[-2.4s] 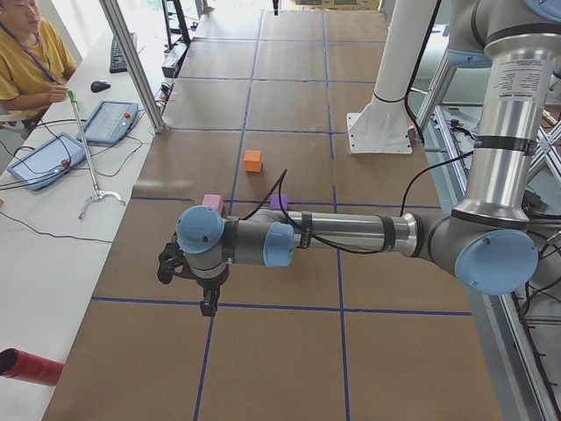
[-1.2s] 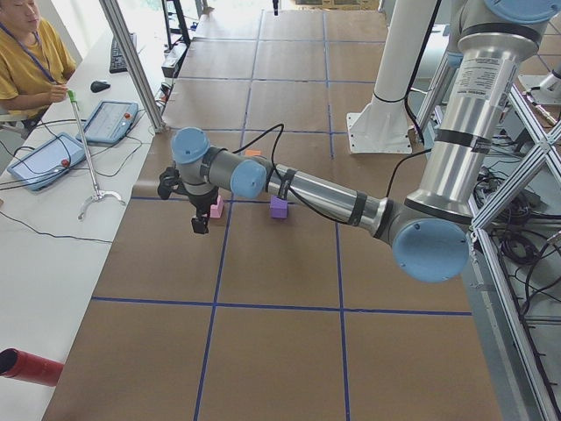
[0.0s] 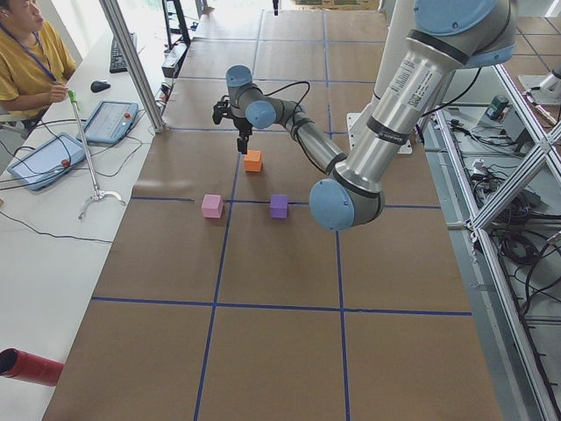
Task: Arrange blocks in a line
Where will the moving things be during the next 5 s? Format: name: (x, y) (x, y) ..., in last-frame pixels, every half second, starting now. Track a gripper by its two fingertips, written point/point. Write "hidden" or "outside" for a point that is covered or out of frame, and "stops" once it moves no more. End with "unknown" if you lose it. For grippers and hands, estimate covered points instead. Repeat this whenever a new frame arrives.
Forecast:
orange cube: (252, 161) (252, 161) (252, 161) (252, 161) (252, 160) (252, 158) (250, 162) (247, 175) (243, 187) (242, 196) (243, 202)
left black gripper: (243, 154)/(244, 148) (248, 159)/(249, 152) (250, 163)/(251, 155) (252, 166)/(252, 158) (252, 166)/(253, 158) (253, 166)/(254, 158) (252, 171)/(253, 163) (248, 183)/(249, 175) (244, 196)/(245, 187) (243, 205)/(244, 196) (244, 211)/(244, 202)

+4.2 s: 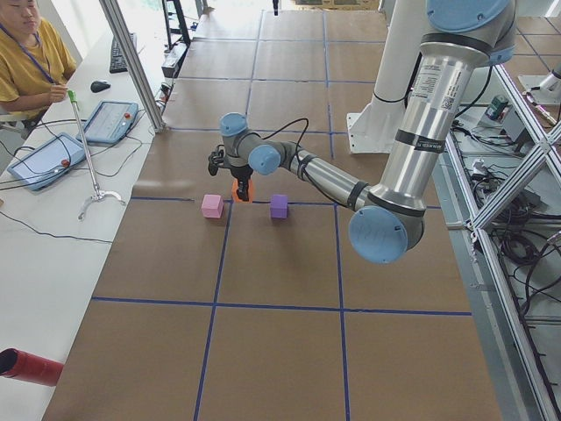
orange cube: (242, 191) (242, 198) (243, 204) (244, 205) stops
left black gripper: (243, 200)/(244, 191) (243, 207)/(244, 198) (244, 212)/(245, 204) (245, 213)/(246, 204) (246, 214)/(247, 205) (247, 215)/(248, 206) (247, 216)/(248, 207) (247, 216)/(248, 207) (245, 214)/(246, 206) (238, 208)/(239, 200) (227, 203)/(229, 195)

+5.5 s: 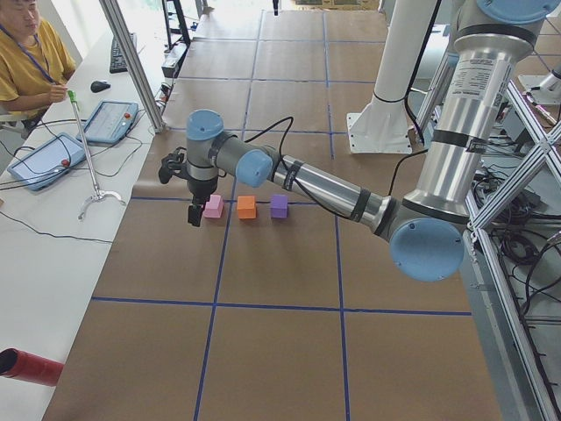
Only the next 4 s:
left black gripper: (194, 225)/(197, 216) (172, 288)/(177, 276) (184, 309)/(189, 296) (199, 325)/(203, 312) (207, 305)/(210, 293) stops

